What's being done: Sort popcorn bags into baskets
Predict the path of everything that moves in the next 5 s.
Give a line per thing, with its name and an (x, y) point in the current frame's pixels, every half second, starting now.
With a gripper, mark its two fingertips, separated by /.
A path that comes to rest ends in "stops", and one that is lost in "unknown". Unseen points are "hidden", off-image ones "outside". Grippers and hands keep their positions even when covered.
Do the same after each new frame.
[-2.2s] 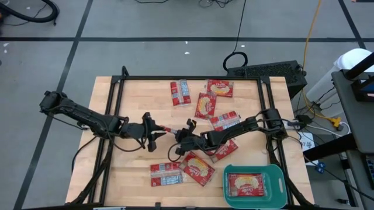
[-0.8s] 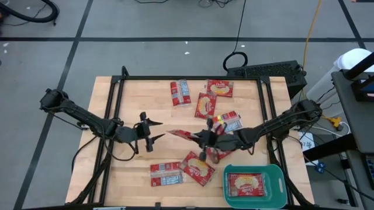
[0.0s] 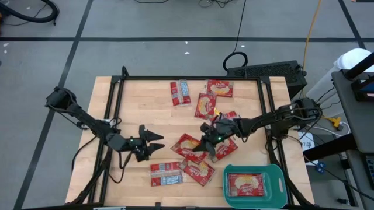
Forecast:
red popcorn bag: (190, 149) (198, 153) (203, 158) (201, 155) (198, 144) (195, 137) (192, 132) (191, 134) (191, 135) (193, 139) (209, 149)
robot's left gripper: (164, 139)/(165, 146) (177, 151)/(175, 156) (190, 158)/(186, 158) (194, 156)/(193, 156) (190, 145)/(190, 145) (183, 129)/(183, 129) (184, 133)/(184, 134) (181, 135)/(181, 136) (181, 136)/(181, 136) (181, 141)/(180, 146) (181, 134)/(181, 145)
robot's right gripper: (192, 150)/(192, 149) (199, 154)/(199, 154) (203, 159)/(203, 159) (203, 160)/(203, 160) (202, 148)/(202, 147) (211, 122)/(212, 119) (200, 138)/(202, 133) (191, 139)/(192, 132) (188, 139)/(188, 135) (193, 141)/(193, 141) (206, 154)/(206, 154)

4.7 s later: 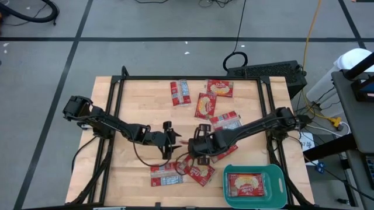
red popcorn bag: (196, 143) (217, 152) (228, 174) (247, 174) (248, 178) (246, 182) (244, 186) (243, 188) stops
robot's right gripper: (197, 144)/(197, 144) (215, 157)/(215, 157) (232, 174)/(232, 173) (258, 173)/(258, 173) (253, 175)/(253, 175) (249, 184)/(249, 181) (251, 194)/(251, 191) (246, 200)/(247, 197) (244, 189)/(245, 187) (245, 187)/(245, 186) (246, 183)/(246, 182)

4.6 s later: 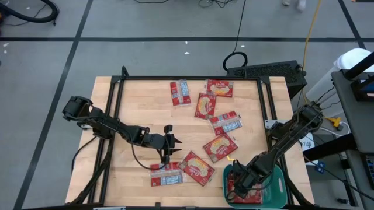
red popcorn bag: (197, 169) (197, 169) (197, 169) (197, 169) (197, 169) (197, 167) (196, 165) (193, 162) (179, 154) stops
red popcorn bag: (167, 174) (167, 174) (167, 174) (167, 174) (167, 174) (168, 172) (169, 170) (170, 168) stops
robot's left gripper: (182, 143)/(182, 149) (182, 143)/(182, 149) (182, 143)/(182, 149) (182, 145)/(181, 152) (179, 160)/(176, 171) (183, 161)/(180, 171) (186, 159)/(184, 166) (183, 153)/(183, 154) (177, 150)/(177, 150) stops
robot's right gripper: (245, 186)/(245, 186) (247, 181)/(247, 181) (246, 179)/(246, 179) (243, 176)/(243, 176) (229, 162)/(229, 162) (202, 160)/(202, 160) (198, 158)/(198, 158) (195, 150)/(195, 150) (193, 153)/(193, 150) (187, 155)/(187, 146) (184, 153)/(184, 150)

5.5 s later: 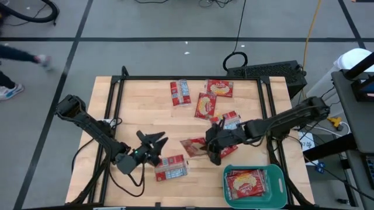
red popcorn bag: (197, 146) (214, 160) (230, 173) (247, 186) stops
robot's left gripper: (165, 132)/(168, 138) (165, 131)/(169, 137) (168, 132)/(171, 137) (171, 133)/(173, 138) (171, 133)/(173, 139) (173, 133)/(175, 138) (170, 149)/(170, 155) (156, 172)/(154, 178) (155, 173)/(151, 183) (160, 176)/(155, 184) (162, 174)/(162, 174)
robot's right gripper: (200, 148)/(200, 147) (227, 155)/(227, 154) (244, 174)/(245, 173) (248, 180)/(248, 179) (251, 180)/(250, 177) (249, 177)/(249, 171) (233, 164)/(235, 160) (200, 155)/(202, 150) (189, 148)/(190, 144) stops

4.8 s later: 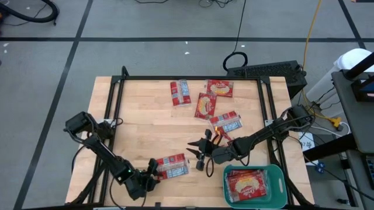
red popcorn bag: (172, 167) (181, 162) (183, 155) (183, 148) (183, 146) (183, 146) (184, 147) (184, 148) (185, 149) (187, 147) (189, 146)
robot's left gripper: (162, 174)/(159, 179) (167, 168)/(167, 168) (173, 146)/(173, 146) (173, 144)/(173, 144) (173, 144)/(173, 144) (173, 144)/(173, 144) (174, 143)/(174, 145) (180, 140)/(179, 149) (180, 144)/(180, 149) (182, 146)/(182, 148) (190, 151)/(190, 151)
robot's right gripper: (186, 148)/(188, 144) (186, 148)/(188, 144) (187, 144)/(188, 140) (182, 147)/(185, 139) (182, 149)/(184, 142) (184, 147)/(186, 141) (186, 145)/(186, 144) (186, 148)/(186, 147) (185, 148)/(186, 148) (192, 148)/(193, 146) (210, 153)/(211, 149)

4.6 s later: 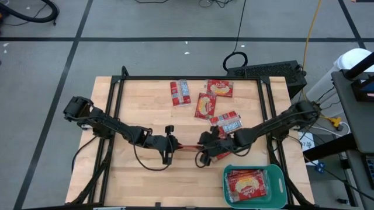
red popcorn bag: (187, 147) (190, 146) (193, 145) (195, 144) (202, 152) (222, 163) (236, 173) (242, 182) (248, 191) stops
robot's left gripper: (183, 146)/(183, 147) (191, 151)/(191, 151) (193, 143)/(193, 144) (193, 141)/(193, 142) (193, 144)/(192, 148) (192, 144)/(191, 156) (191, 147)/(190, 156) (191, 147)/(190, 156) (191, 147)/(190, 156) (192, 147)/(191, 156) (193, 143)/(192, 151)
robot's right gripper: (196, 148)/(197, 144) (213, 154)/(214, 149) (204, 142)/(205, 137) (206, 142)/(206, 138) (211, 148)/(211, 148) (231, 161)/(231, 161) (262, 173)/(262, 173) (259, 185)/(259, 185) (258, 184)/(259, 181) (250, 172)/(252, 169) (227, 151)/(229, 148)

